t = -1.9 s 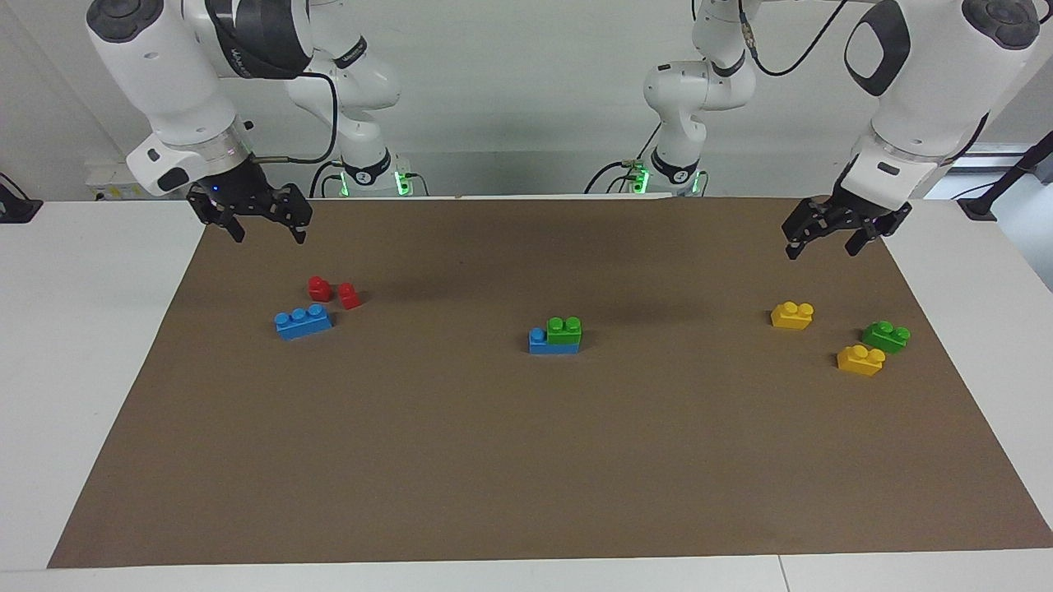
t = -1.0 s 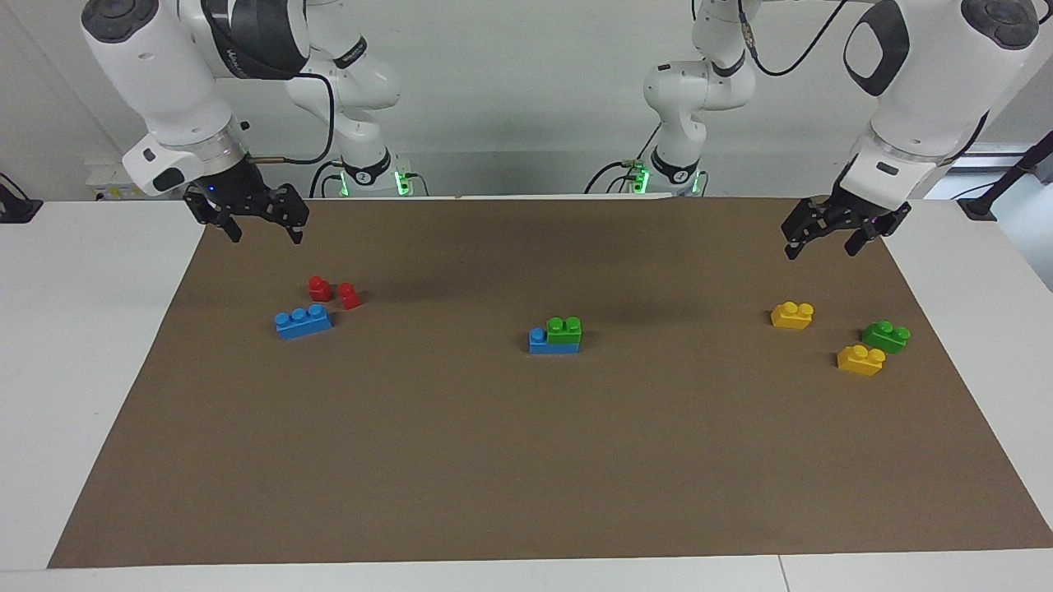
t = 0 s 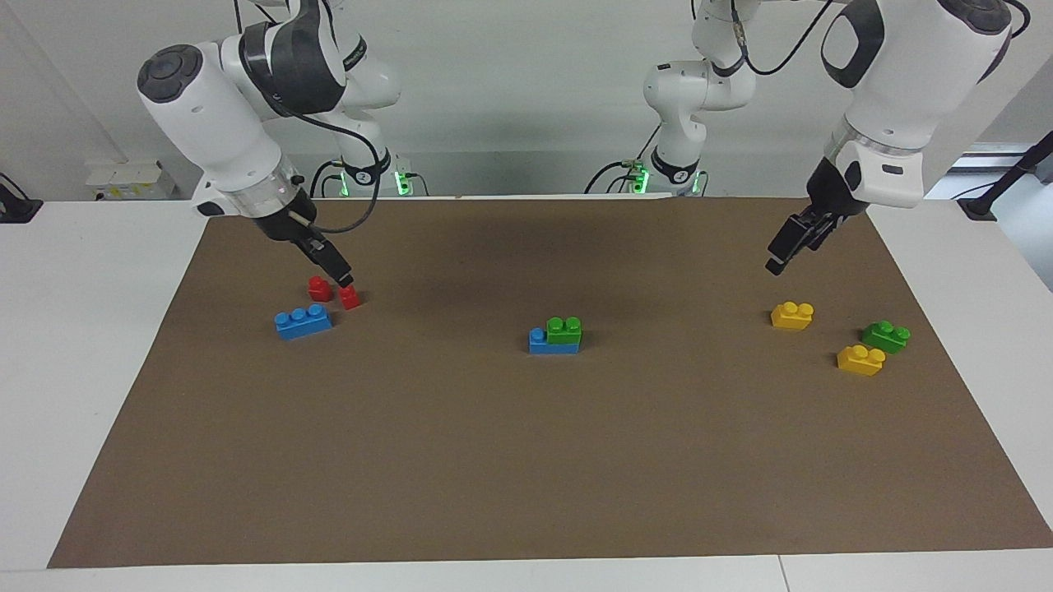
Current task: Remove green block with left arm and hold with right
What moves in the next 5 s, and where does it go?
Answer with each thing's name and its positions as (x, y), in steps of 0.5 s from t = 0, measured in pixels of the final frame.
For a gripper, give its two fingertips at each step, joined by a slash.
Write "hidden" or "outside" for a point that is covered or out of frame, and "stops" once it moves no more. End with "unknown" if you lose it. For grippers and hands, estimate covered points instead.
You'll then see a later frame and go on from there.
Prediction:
robot's left gripper: (778, 269)/(813, 247) (707, 276)/(719, 240) (657, 273)/(654, 232) (614, 302)/(605, 261) (593, 319)/(582, 279) (590, 335)/(577, 297) (580, 345)/(568, 308) (580, 350)/(567, 313) (580, 349)/(570, 319) (573, 340)/(569, 327) (583, 331)/(579, 317)
robot's right gripper: (314, 255)/(345, 282) (405, 283)/(417, 316) (458, 303)/(467, 340) (494, 317)/(500, 354) (522, 320)/(527, 356) (530, 322)/(534, 356) (534, 329)/(537, 355) (535, 337)/(537, 350) stops

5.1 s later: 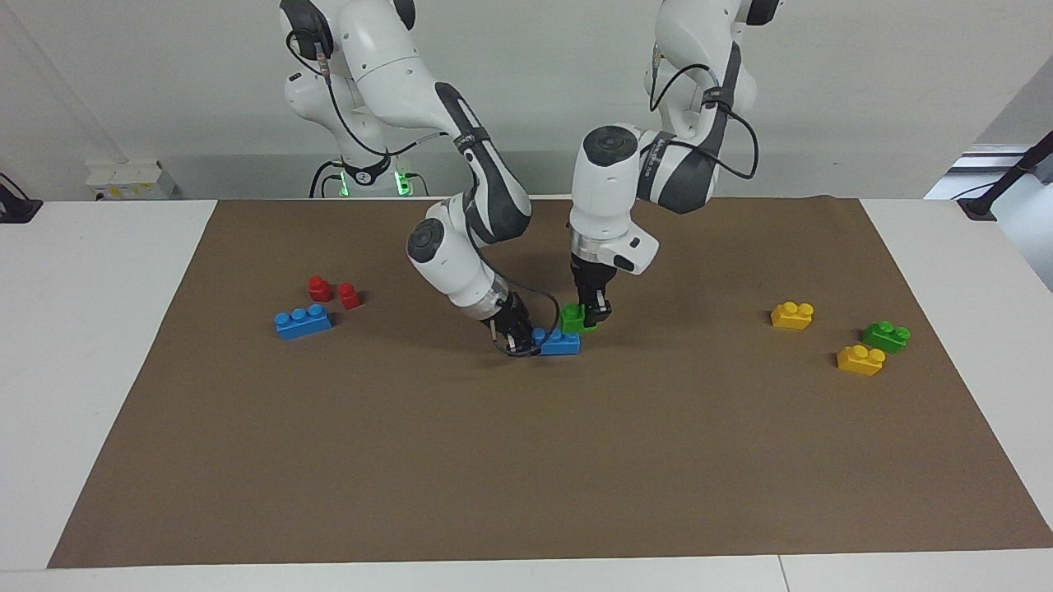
green block: (577, 319) (641, 313) (744, 328) (780, 347) (777, 369) (779, 373) stops
long blue block: (556, 342) (521, 350) (385, 349) (348, 349) stops
robot's left gripper: (591, 326)/(585, 313) (654, 322)/(649, 308) (759, 338)/(756, 323) (795, 358)/(795, 343) (790, 381)/(790, 367) (792, 388)/(793, 374) (794, 396)/(801, 364) (814, 374)/(838, 347) (826, 312)/(870, 298) (815, 245)/(865, 235) (805, 231)/(859, 225)
robot's right gripper: (535, 339)/(537, 353) (502, 349)/(504, 363) (366, 348)/(366, 364) (331, 348)/(331, 363) (327, 349)/(328, 363) (319, 338)/(320, 375) (297, 308)/(305, 346) (277, 246)/(317, 265) (257, 211)/(313, 211) (250, 229)/(307, 226) (245, 229)/(303, 227)

